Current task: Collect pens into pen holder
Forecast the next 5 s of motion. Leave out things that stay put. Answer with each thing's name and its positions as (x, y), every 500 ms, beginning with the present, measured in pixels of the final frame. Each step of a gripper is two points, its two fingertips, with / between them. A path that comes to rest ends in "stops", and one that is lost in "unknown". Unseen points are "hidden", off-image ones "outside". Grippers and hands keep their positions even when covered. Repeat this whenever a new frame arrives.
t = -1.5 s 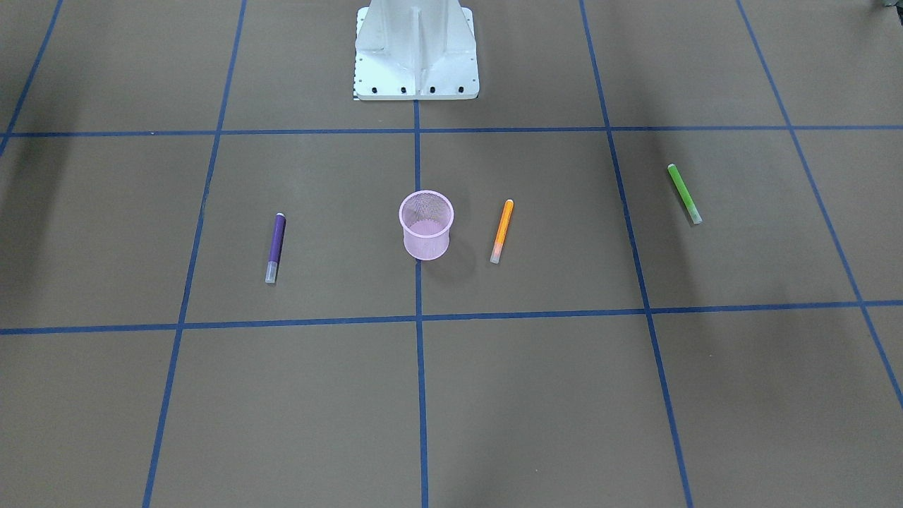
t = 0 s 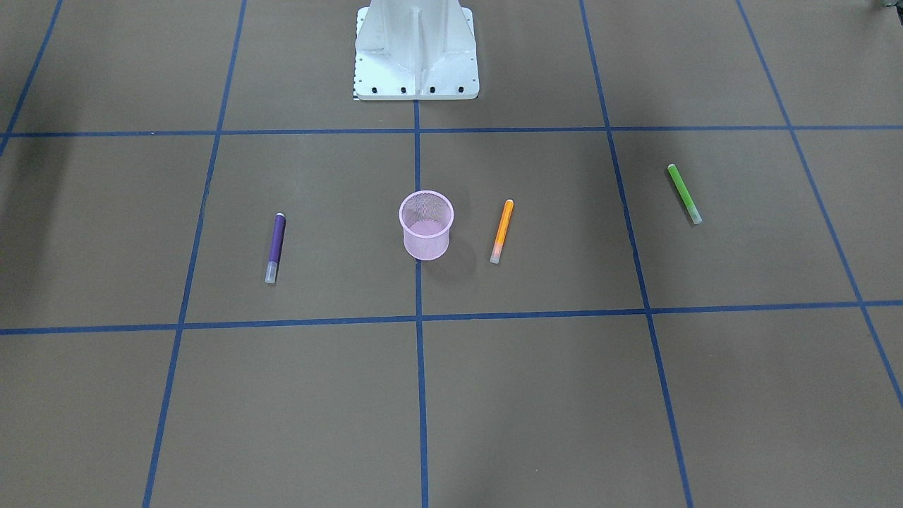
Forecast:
robot's left gripper: outside (873, 179)/(824, 183) (747, 183)/(703, 194) (723, 203)/(682, 214) (714, 204)/(674, 213) (705, 205)/(674, 212) stops

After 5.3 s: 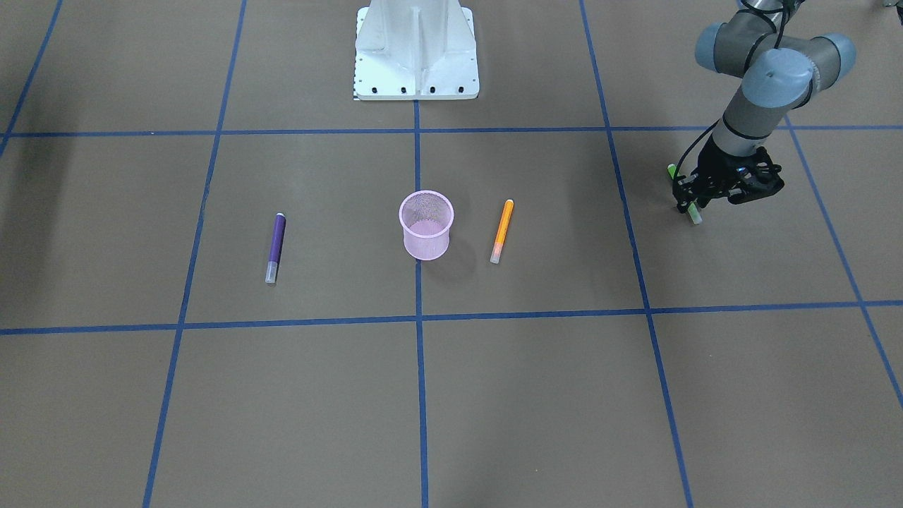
green highlighter pen: (684, 193) (683, 192) (681, 191) (679, 196) (677, 202) (665, 208) (644, 216) (623, 223) (589, 228) (547, 227) (503, 225)
robot's left gripper: (699, 207)/(680, 212) (695, 208)/(683, 211) (690, 205)/(682, 207) (689, 198)/(681, 199) (700, 213)/(692, 214) (691, 228)/(681, 230) (685, 237)/(675, 238) (647, 239)/(636, 240) (609, 244)/(598, 245) (555, 234)/(543, 232) (503, 228)/(491, 224)

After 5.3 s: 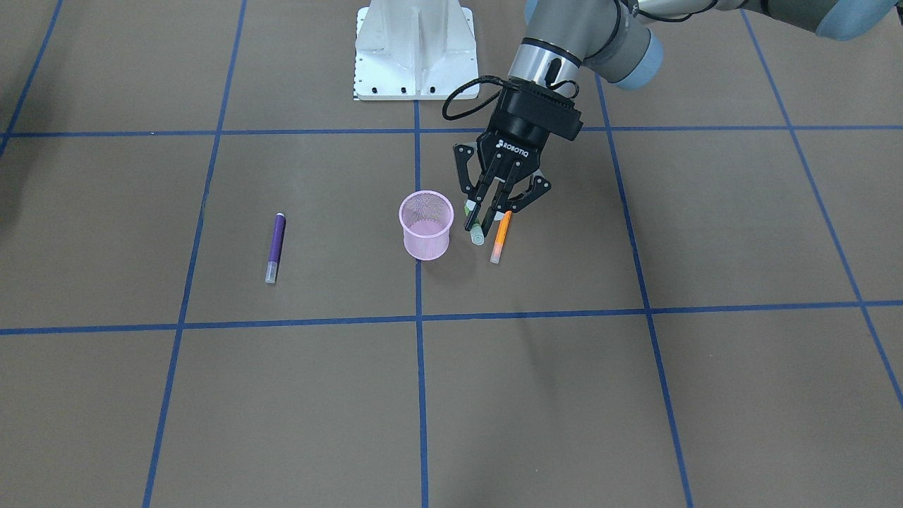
green highlighter pen: (474, 223) (472, 226) (470, 230) (468, 231) (468, 231) (464, 230) (449, 227) (435, 225) (422, 223) stops
robot's left gripper: (479, 235)/(468, 231) (473, 243)/(463, 239) (473, 244)/(462, 239) (473, 244)/(462, 239) (472, 243)/(461, 239) (472, 243)/(461, 238) (473, 243)/(462, 238) (449, 236)/(438, 232) (425, 234)/(415, 229) stops

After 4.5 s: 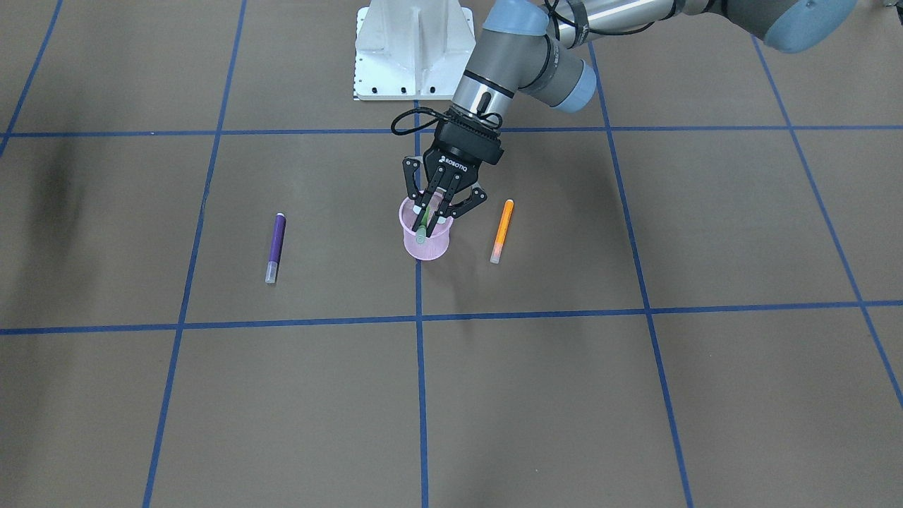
yellow highlighter pen: hidden hidden hidden hidden hidden hidden hidden (144, 288) (185, 282) (204, 279) (209, 279)
robot's left gripper: (424, 236)/(414, 231) (421, 230)/(412, 226) (428, 229)/(398, 215) (437, 233)/(396, 212) (488, 255)/(442, 231) (534, 258)/(486, 237) (541, 255)/(495, 237) (530, 253)/(490, 237) (518, 251)/(482, 236) (512, 250)/(487, 239) (512, 251)/(491, 242)
robot's right gripper: outside outside outside outside outside outside (74, 289)/(60, 297) (159, 286)/(146, 294) (202, 280)/(190, 288) (211, 278)/(199, 286) (215, 278)/(204, 286)

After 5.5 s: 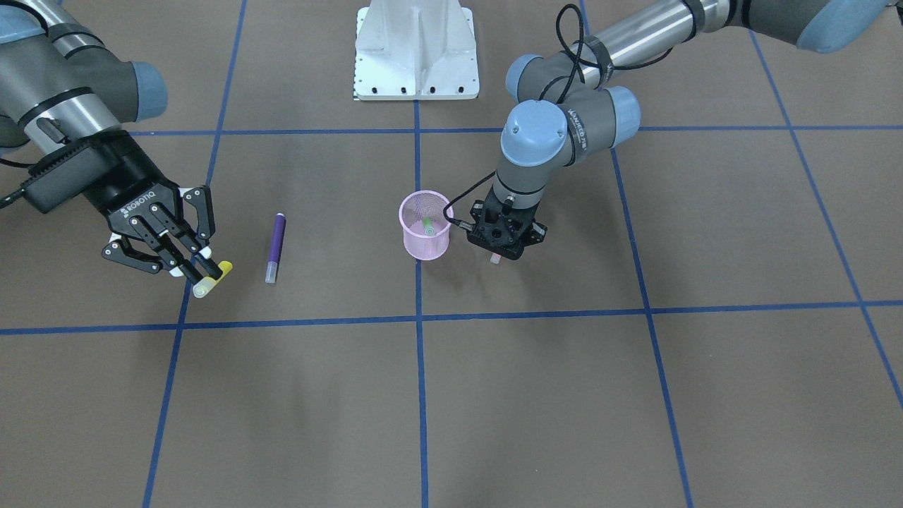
orange highlighter pen: (502, 231) (515, 236) (527, 241) (539, 246) (554, 255) (558, 259) (554, 262) (548, 265) (533, 266) (468, 251) (448, 234)
yellow highlighter pen: (213, 278) (251, 270) (289, 262) (327, 253) (401, 229) (425, 222) stops
robot's left gripper: (504, 248)/(496, 245) (500, 244)/(492, 241) (511, 245)/(502, 241) (538, 259)/(527, 254) (555, 268)/(544, 263) (557, 271)/(546, 267) (560, 274)/(548, 269) (558, 278)/(546, 272) (542, 283)/(530, 276) (471, 263)/(459, 258) (442, 246)/(431, 241)
robot's right gripper: (216, 278)/(204, 286) (219, 277)/(207, 285) (250, 270)/(239, 278) (329, 252)/(318, 260) (407, 228)/(397, 235) (434, 220)/(425, 227) (437, 221)/(425, 229) (444, 204)/(401, 229) (381, 212)/(327, 229) (317, 229)/(262, 229) (301, 240)/(249, 232)

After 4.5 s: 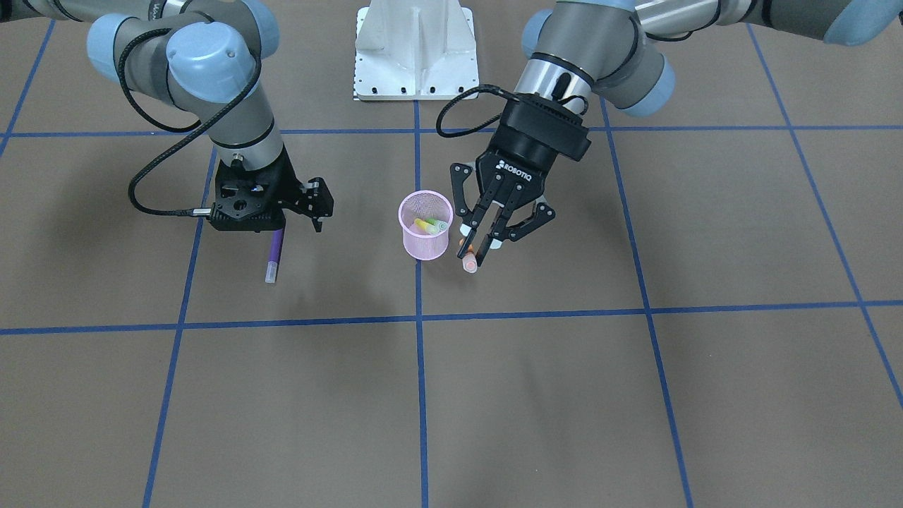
orange highlighter pen: (468, 251) (448, 234) (427, 218) (416, 210) (417, 214) (418, 220) stops
robot's left gripper: (472, 264)/(460, 258) (442, 246)/(431, 241) (422, 228)/(413, 223) (413, 221)/(404, 216) (414, 224)/(405, 219) (431, 228)/(391, 204) (436, 226)/(387, 197) (430, 217)/(382, 186) (450, 222)/(404, 190) (482, 227)/(434, 195) (484, 229)/(439, 199)
robot's right gripper: (318, 229)/(263, 229) (301, 240)/(249, 232) (295, 244)/(243, 235) (290, 248)/(240, 238) (289, 254)/(239, 243) (290, 257)/(240, 246) (296, 268)/(248, 261) (293, 268)/(251, 262) (289, 266)/(251, 261) (291, 263)/(257, 259) (289, 262)/(265, 260)

